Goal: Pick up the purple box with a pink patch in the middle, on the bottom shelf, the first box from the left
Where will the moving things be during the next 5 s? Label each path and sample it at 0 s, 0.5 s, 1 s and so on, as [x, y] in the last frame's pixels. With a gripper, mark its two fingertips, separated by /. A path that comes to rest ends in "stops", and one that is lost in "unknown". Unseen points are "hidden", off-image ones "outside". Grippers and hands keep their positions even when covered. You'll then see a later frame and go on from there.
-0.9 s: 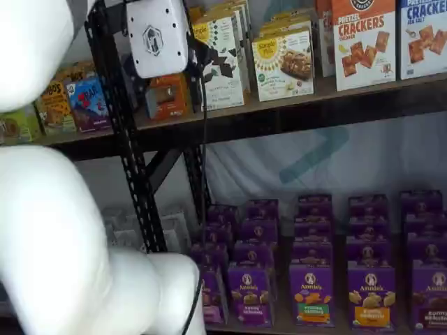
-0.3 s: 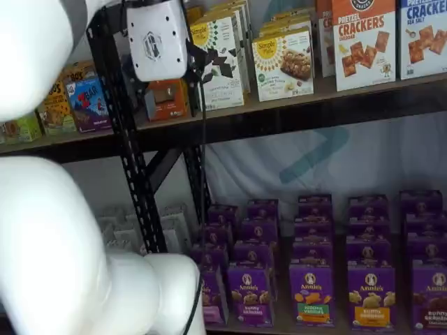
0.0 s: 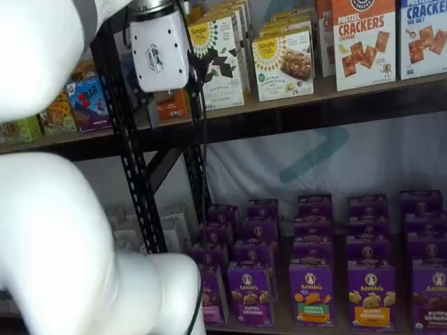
gripper: [156, 122]/[194, 120] [165, 145]/[202, 143] [177, 168]/[211, 165] [181, 198]/[214, 197] [190, 232]/[222, 231] [198, 256]/[229, 255] [201, 276]/[232, 276] [200, 284]/[229, 286] [194, 286]/[222, 288] [195, 281]/[220, 281] [199, 278]/[223, 278]

